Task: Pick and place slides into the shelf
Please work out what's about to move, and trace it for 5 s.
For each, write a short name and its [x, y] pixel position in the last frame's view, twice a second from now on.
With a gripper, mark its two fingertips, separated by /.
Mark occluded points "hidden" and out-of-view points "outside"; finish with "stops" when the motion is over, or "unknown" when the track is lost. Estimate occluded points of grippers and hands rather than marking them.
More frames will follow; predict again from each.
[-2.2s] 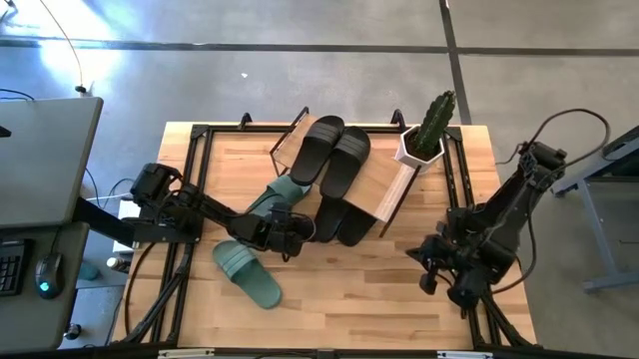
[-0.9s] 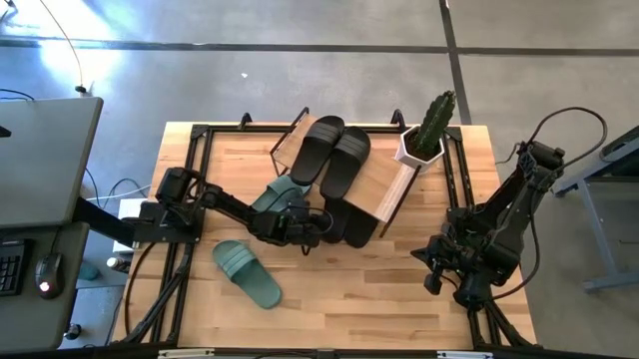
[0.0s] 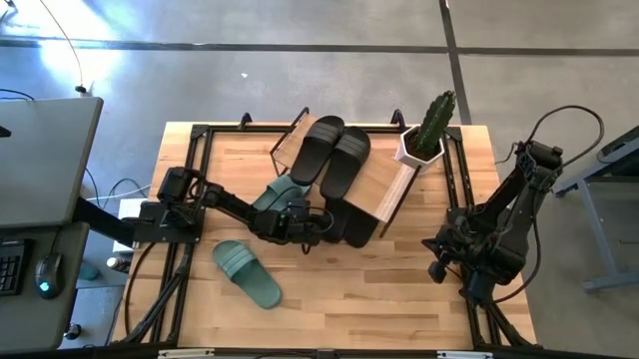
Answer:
teal slide sandal: [247, 274] [247, 274] [247, 274] [247, 274] [247, 274] [247, 274] [247, 274] [247, 274] [249, 273] [251, 273] [259, 277]
robot's left gripper: [323, 216]/[323, 216] [332, 215]/[332, 215] [332, 218]/[332, 218] [331, 228]/[331, 228] [309, 251]/[309, 251] [266, 251]/[266, 251] [245, 273]/[245, 273] [228, 274]/[232, 279] [234, 265]/[242, 276] [229, 261]/[235, 270] [233, 263]/[233, 264]

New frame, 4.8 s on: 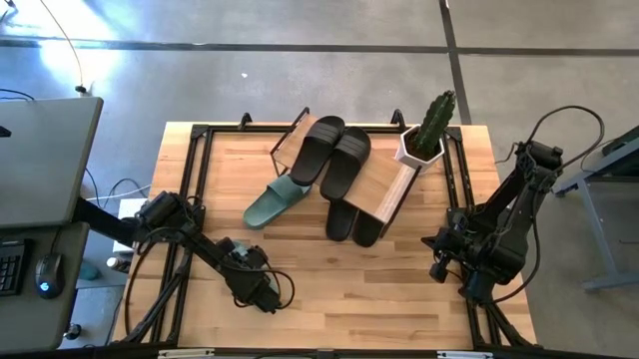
teal slide sandal: [252, 273] [271, 282] [288, 292] [287, 285] [284, 276] [290, 248] [297, 233] [302, 226] [304, 222] stops
robot's left gripper: [231, 263]/[233, 265] [254, 262]/[254, 262] [293, 259]/[293, 259] [299, 260]/[299, 260] [291, 252]/[291, 252] [298, 228]/[298, 228] [304, 212]/[304, 212] [309, 210]/[309, 210] [308, 201]/[308, 201] [309, 199]/[306, 204] [306, 199]/[301, 209]

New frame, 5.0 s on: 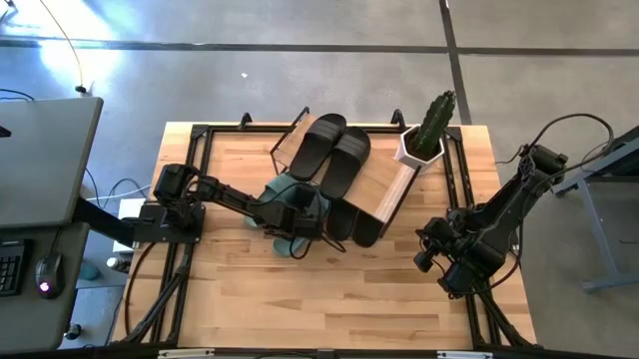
teal slide sandal: [304, 220] [304, 220] [304, 220] [304, 220] [304, 220] [304, 218] [306, 213] [308, 208] [310, 205] stops
teal slide sandal: [277, 199] [277, 199] [277, 199] [277, 199] [277, 199] [277, 199] [280, 195] [284, 190] [287, 187] stops
black slide sandal: [346, 205] [346, 205] [346, 205] [346, 205] [346, 205] [347, 204] [349, 201] [351, 196] stops
robot's left gripper: [306, 199]/[301, 209] [294, 208]/[290, 217] [284, 267]/[284, 269] [265, 287]/[265, 287] [277, 279]/[277, 279] [280, 261]/[280, 261] [290, 242]/[290, 242] [292, 238]/[292, 238] stops
robot's right gripper: [416, 232]/[416, 232] [416, 232]/[416, 232] [413, 236]/[413, 236] [412, 250]/[412, 250] [414, 251]/[414, 251] [414, 251]/[414, 251] [414, 250]/[415, 250] [416, 249]/[416, 249] [413, 246]/[413, 246] [423, 207]/[424, 206] [422, 195]/[425, 197]

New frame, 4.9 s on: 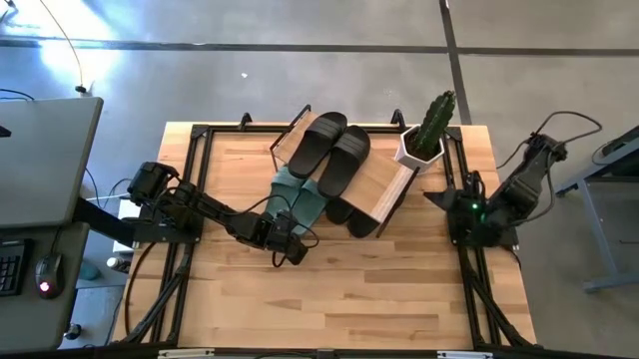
teal slide sandal: [310, 203] [310, 203] [310, 203] [310, 202] [311, 202] [317, 189] [321, 182] stops
teal slide sandal: [288, 186] [288, 186] [288, 186] [288, 185] [288, 185] [293, 177] [296, 174] stops
robot's left gripper: [294, 237]/[294, 237] [294, 237]/[294, 237] [295, 237]/[295, 237] [295, 237]/[295, 237] [295, 236]/[295, 236] [296, 221]/[296, 221] [306, 214]/[306, 214] [306, 221]/[306, 221] [306, 220]/[306, 220] [311, 215]/[311, 215] [313, 219]/[313, 219]
robot's right gripper: [423, 194]/[426, 196] [417, 191]/[420, 194] [401, 198]/[401, 202] [397, 195]/[398, 198] stops

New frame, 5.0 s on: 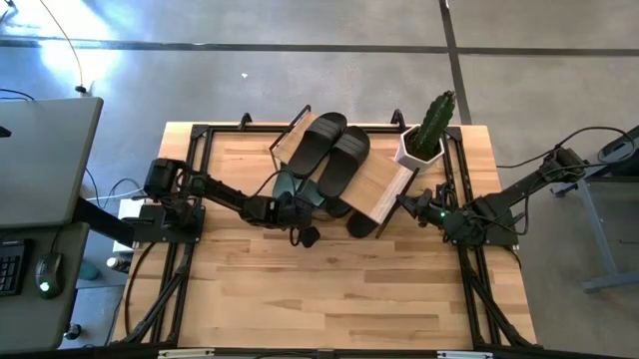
robot's left gripper: [313, 219]/[313, 219] [285, 228]/[285, 228] [273, 242]/[273, 242] [274, 217]/[274, 217] [277, 204]/[277, 204] [276, 199]/[276, 199] [276, 190]/[276, 190] [280, 191]/[280, 191] [285, 190]/[285, 190] [285, 193]/[285, 193] [285, 204]/[285, 204]

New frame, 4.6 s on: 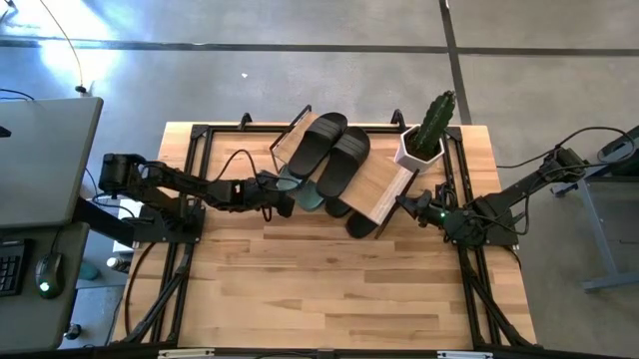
robot's left gripper: [286, 194]/[286, 194] [291, 208]/[291, 208] [298, 215]/[298, 215] [307, 213]/[307, 213] [307, 209]/[307, 209] [310, 208]/[310, 208] [312, 221]/[312, 221] stops
robot's right gripper: [395, 200]/[395, 200] [395, 200]/[395, 200] [395, 200]/[395, 200] [395, 200]/[395, 200] [395, 200]/[395, 200] [395, 200]/[395, 200] [395, 199]/[395, 199] [395, 198]/[396, 200] [395, 198]/[396, 201] [398, 203]/[399, 206] [400, 218]/[400, 220]

